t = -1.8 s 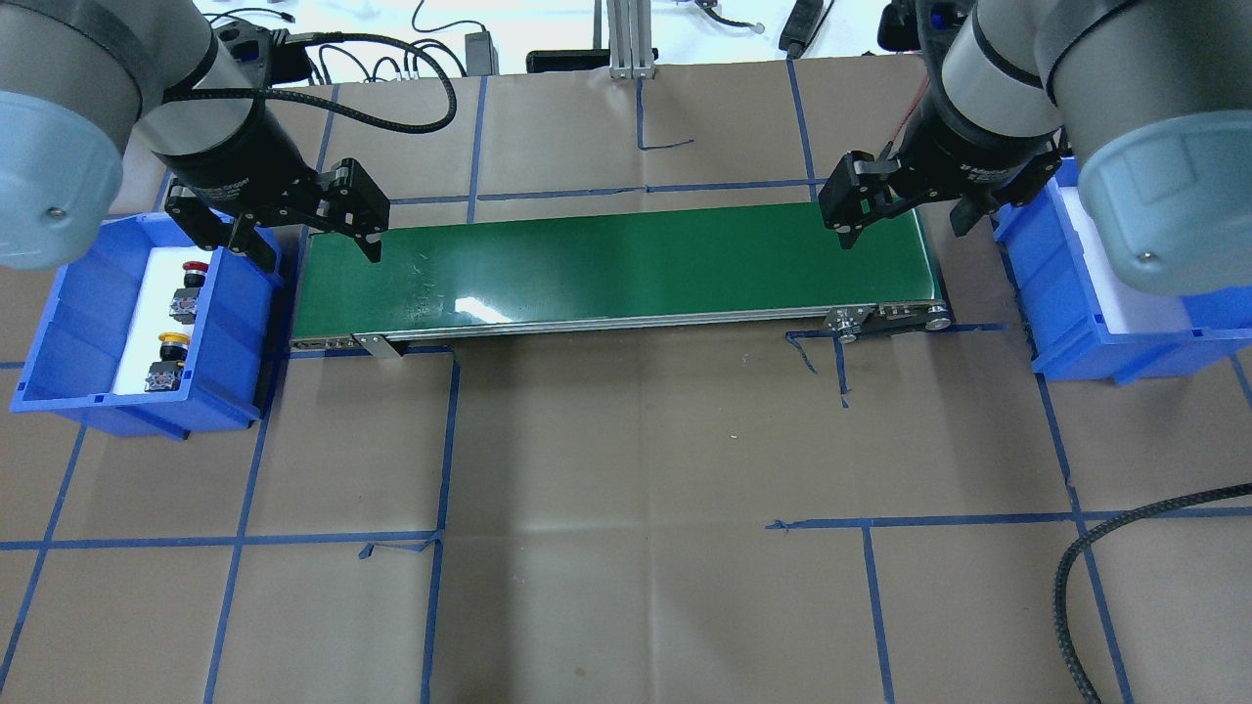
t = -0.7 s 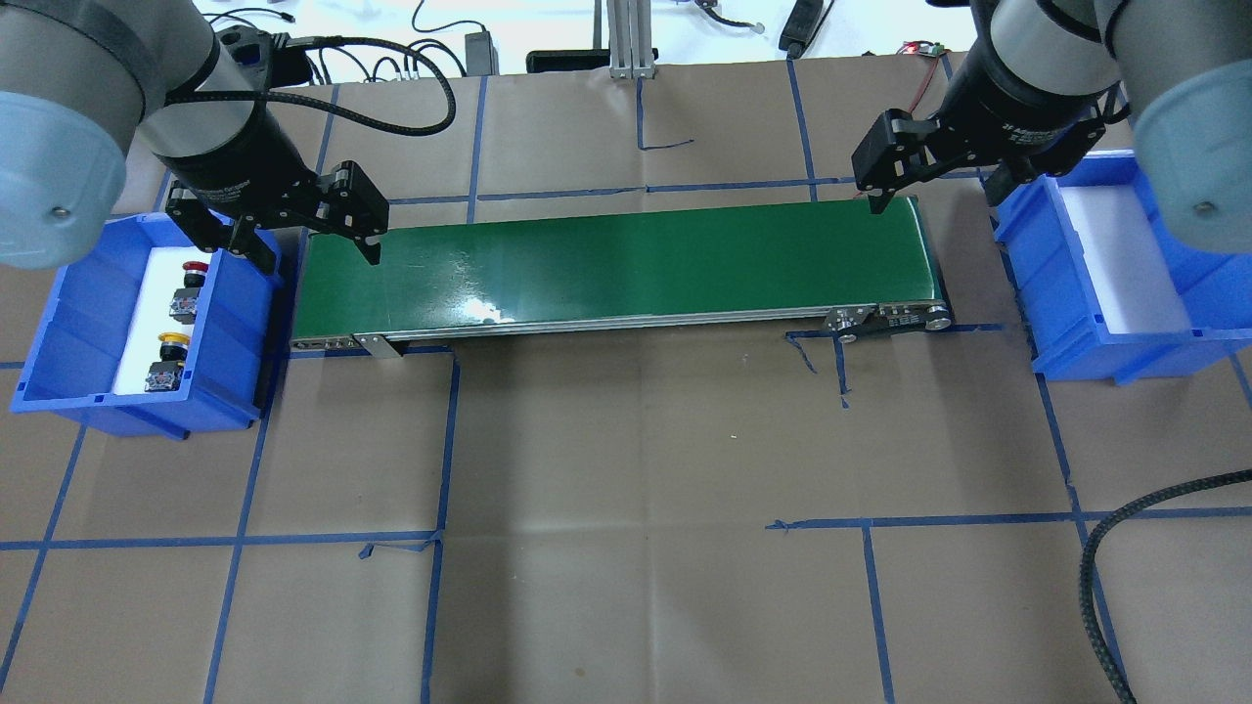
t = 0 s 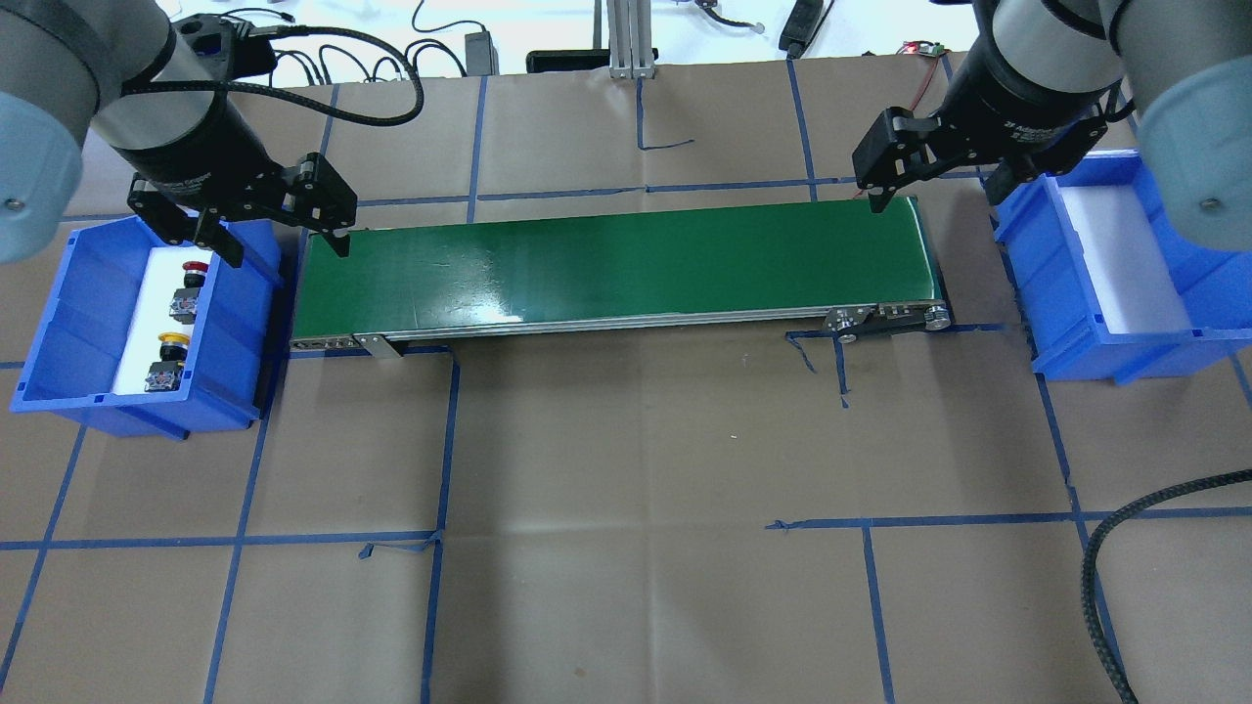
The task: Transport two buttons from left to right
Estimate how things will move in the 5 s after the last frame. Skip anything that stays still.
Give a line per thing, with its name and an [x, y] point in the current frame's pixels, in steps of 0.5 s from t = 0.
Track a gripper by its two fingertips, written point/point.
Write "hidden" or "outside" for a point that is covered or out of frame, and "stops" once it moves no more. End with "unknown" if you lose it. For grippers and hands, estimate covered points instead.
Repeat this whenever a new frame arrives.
yellow-capped push button: [168, 362] [168, 362] [168, 362] [168, 362] [168, 362] [168, 362] [168, 362] [168, 362] [165, 361] [127, 333] [107, 289]
robot's left gripper: [244, 261]/[341, 250] [104, 261]/[198, 256] outside/[75, 296] [2, 305]/[82, 300] [63, 327]/[136, 323] [108, 357]/[177, 354] [135, 365]/[200, 361] [144, 369]/[207, 366] [163, 369]/[192, 367] [123, 335]/[153, 334] [98, 293]/[129, 292]
robot's right gripper: [878, 202]/[984, 197] [878, 205]/[985, 200] [865, 208]/[971, 203] stops

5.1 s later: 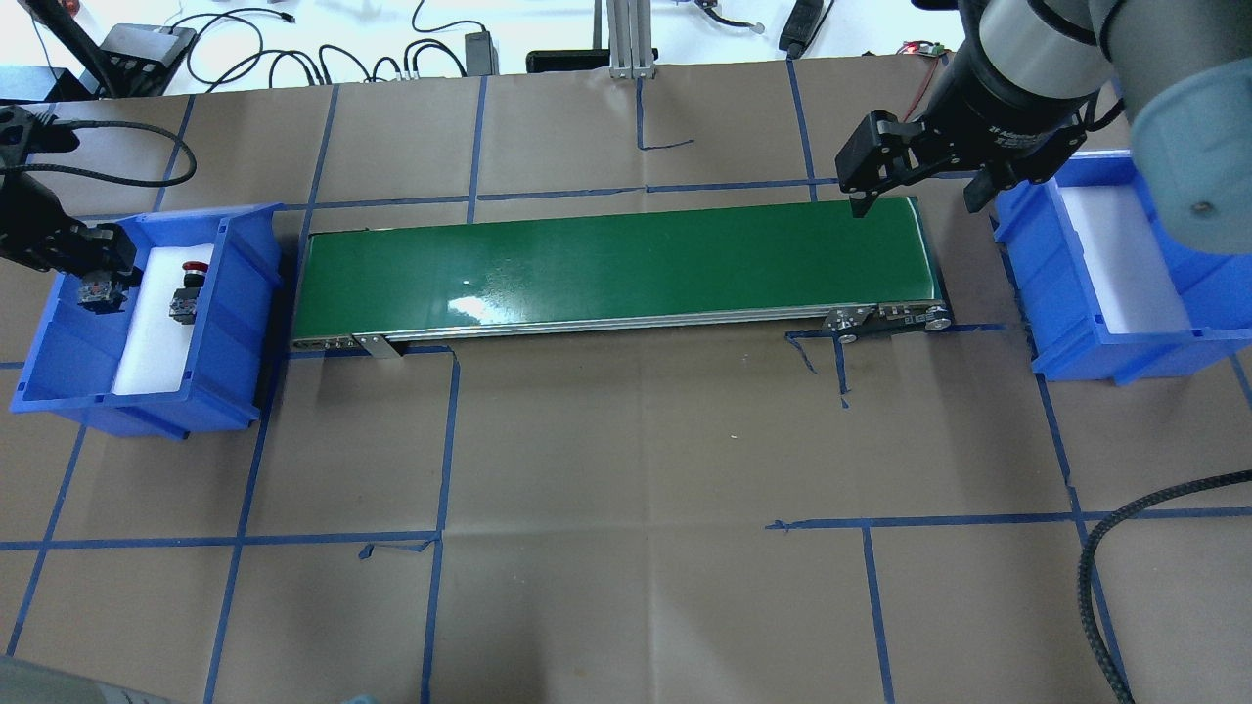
yellow-capped push button: [104, 280] [209, 225] [325, 239] [367, 265] [386, 270] [401, 268] [418, 266] [437, 265] [456, 264] [474, 263] [491, 262]
robot's left gripper: [107, 280]/[138, 280] [209, 224]/[241, 225] [320, 245]/[351, 244] [361, 270]/[390, 270] [345, 252]/[402, 251] [303, 197]/[376, 196] [246, 170]/[323, 169] [127, 193]/[202, 191] [89, 225]/[160, 225] [114, 252]/[182, 252] [146, 281]/[210, 281]
robot's right gripper: [859, 207]/[963, 204] [860, 205]/[965, 201] [856, 188]/[961, 184] [852, 173]/[955, 170] stops

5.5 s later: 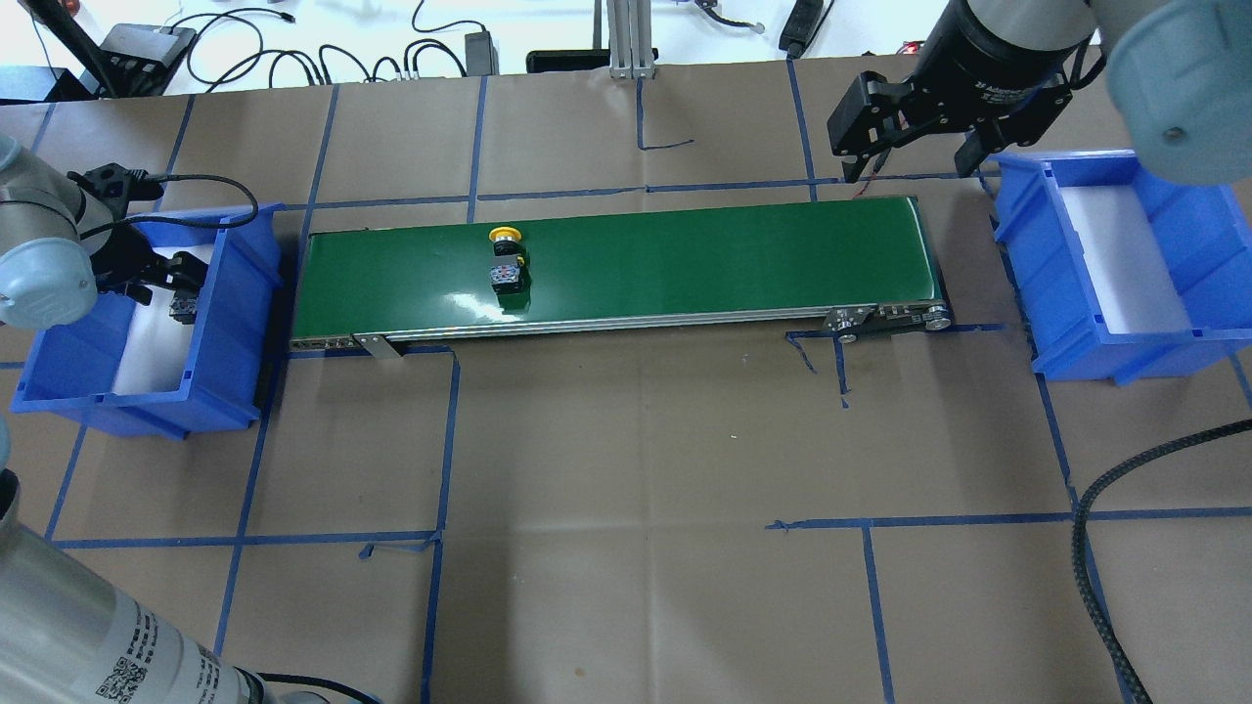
yellow-capped push button: [509, 260] [525, 259] [542, 257] [558, 256] [576, 254] [593, 252] [611, 252] [629, 252] [647, 251] [666, 249] [683, 248]
red-capped push button: [190, 291] [176, 281] [156, 268] [114, 245] [111, 211] [228, 195] [270, 212] [299, 237] [323, 265] [337, 275] [351, 278]
robot's left gripper: [152, 301]/[214, 300] [167, 303]/[215, 302] [163, 286]/[190, 286] [103, 252]/[134, 251] [112, 218]/[144, 218] [229, 202]/[261, 204] [273, 218]/[305, 220] [300, 252]/[329, 255] [325, 278]/[352, 281] [331, 286]/[358, 289] [314, 271]/[366, 277]

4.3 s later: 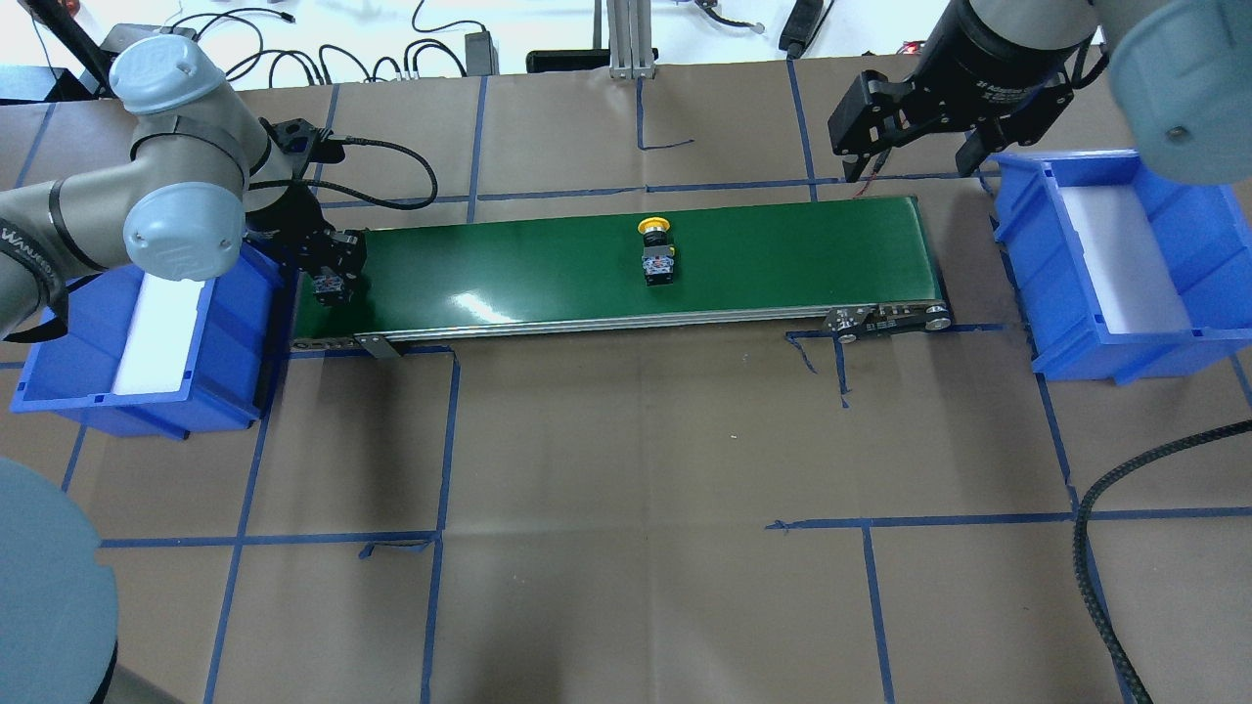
yellow-capped push button: [657, 250] [675, 249] [691, 247] [707, 246] [726, 244] [743, 244] [759, 242] [777, 242] [795, 241] [813, 241] [835, 233]
red-capped push button: [331, 274] [343, 277] [361, 278] [381, 278] [399, 277] [416, 276] [432, 275] [449, 274] [467, 273] [484, 272] [500, 271]
robot's left gripper: [328, 282]/[355, 286] [332, 287]/[361, 290] [288, 244]/[355, 251] [257, 222]/[336, 222] [274, 244]/[363, 243] [276, 259]/[367, 258] stops
robot's right gripper: [852, 173]/[955, 169] [852, 172]/[956, 168] [852, 172]/[955, 168] [851, 177]/[953, 173] [837, 195]/[932, 191] [823, 166]/[910, 161] [806, 163]/[887, 164] [759, 188]/[834, 186] [750, 216]/[821, 213] [789, 236]/[858, 237] [808, 260]/[857, 261]

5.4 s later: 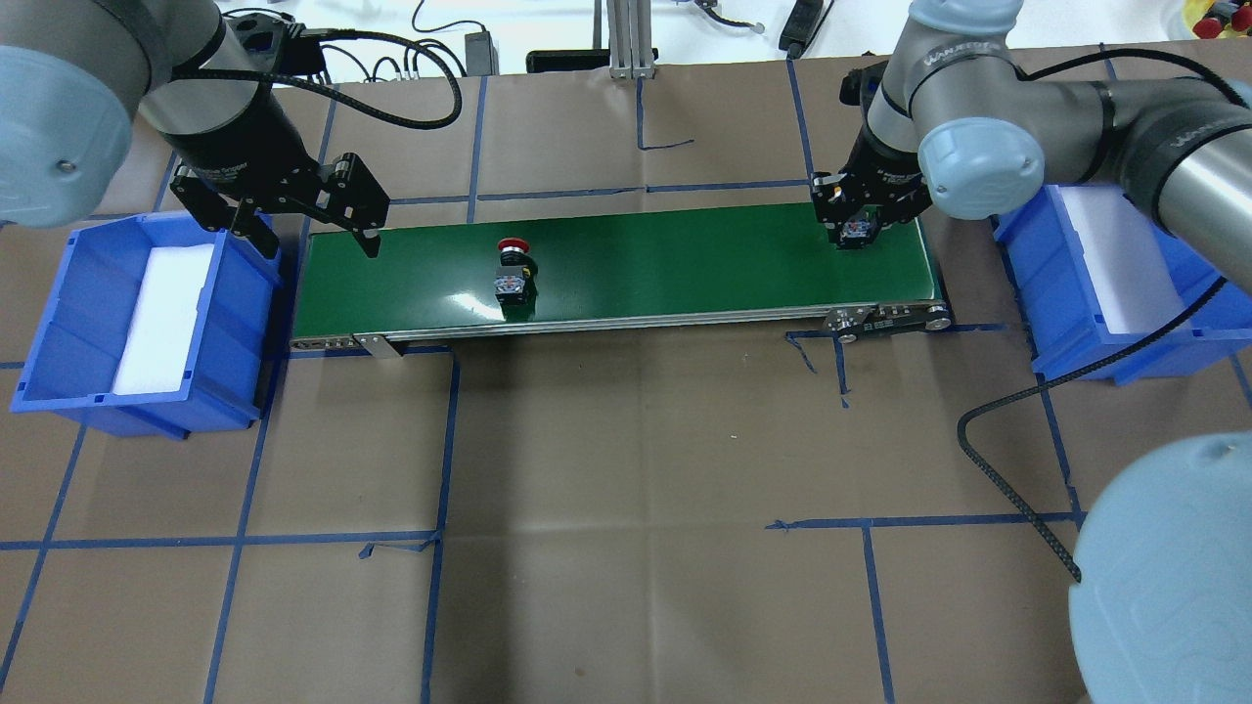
yellow-capped push button: [855, 215] [979, 153] [1130, 185] [1151, 250] [1125, 285] [1113, 299] stops
red-capped push button: [513, 270] [528, 270] [545, 268] [561, 268] [577, 267] [592, 265] [608, 264] [624, 263] [640, 262] [654, 262] [668, 260]
robot's right gripper: [835, 237]/[867, 238] [942, 173]/[976, 173] [1147, 191]/[1183, 191] [1139, 279]/[1173, 280] [1113, 310]/[1144, 311] [1103, 320]/[1132, 321] [1099, 303]/[1161, 305] [1157, 183]/[1239, 185] [1075, 88]/[1164, 88] [890, 93]/[981, 84] [834, 117]/[923, 109]

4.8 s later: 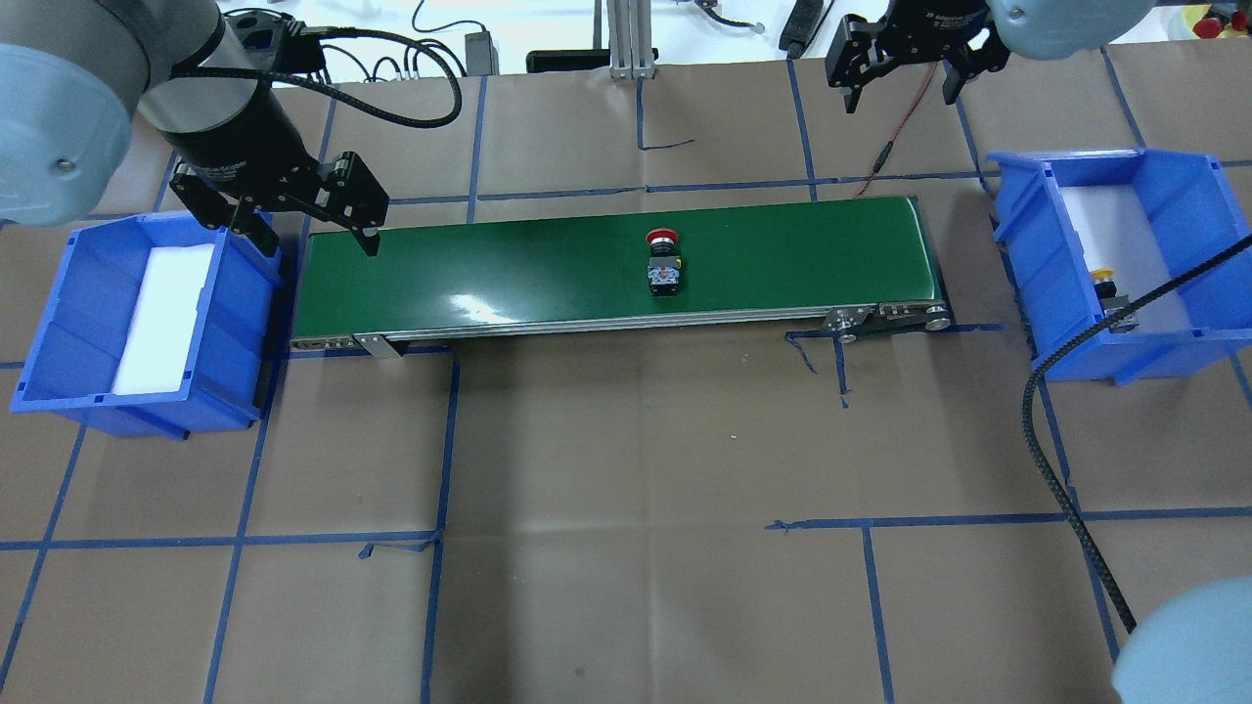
red-capped push button: [663, 260] [677, 260] [691, 260] [706, 258] [720, 257] [734, 256] [750, 256] [765, 254] [781, 254] [799, 254] [832, 256]
robot's right gripper: [853, 106]/[943, 99] [800, 139]/[885, 132] [783, 161]/[864, 158] [778, 176]/[855, 175] [765, 193]/[839, 196] [768, 200]/[841, 204] [768, 200]/[842, 205] [767, 234]/[838, 238] [764, 252]/[835, 256] [766, 250]/[830, 253] [808, 253]/[853, 255]

